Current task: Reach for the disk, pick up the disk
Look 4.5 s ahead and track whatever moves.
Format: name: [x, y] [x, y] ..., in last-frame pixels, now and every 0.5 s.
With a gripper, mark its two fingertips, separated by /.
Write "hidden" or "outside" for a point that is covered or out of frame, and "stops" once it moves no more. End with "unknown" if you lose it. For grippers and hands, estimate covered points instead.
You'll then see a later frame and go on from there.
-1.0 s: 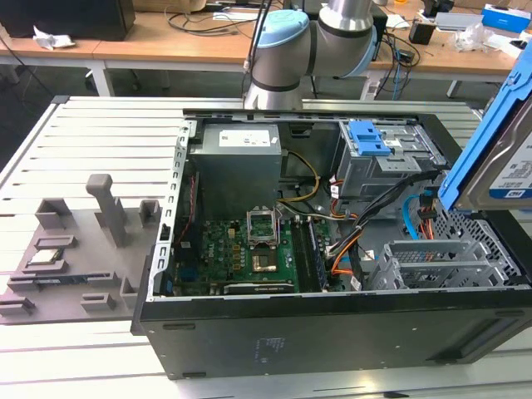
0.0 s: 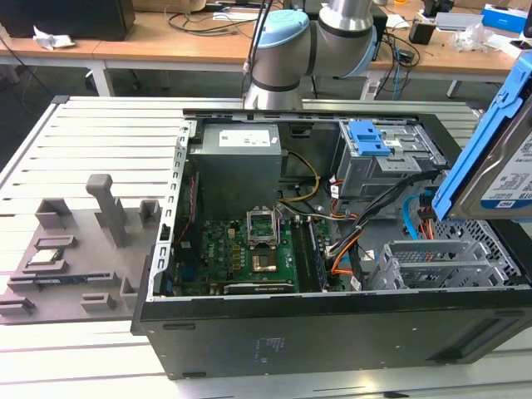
hard disk in blue caddy: [529, 143] [525, 149] [522, 154] [519, 159] [515, 165] [510, 172] [505, 178] [494, 183] [482, 189] [472, 193]
black robot gripper: outside outside outside [530, 145]/[525, 131] [527, 151]/[521, 137] [522, 159]/[515, 144] [516, 166]/[509, 151] [503, 173]/[496, 158] [490, 180]/[484, 166] [480, 185]/[474, 171]

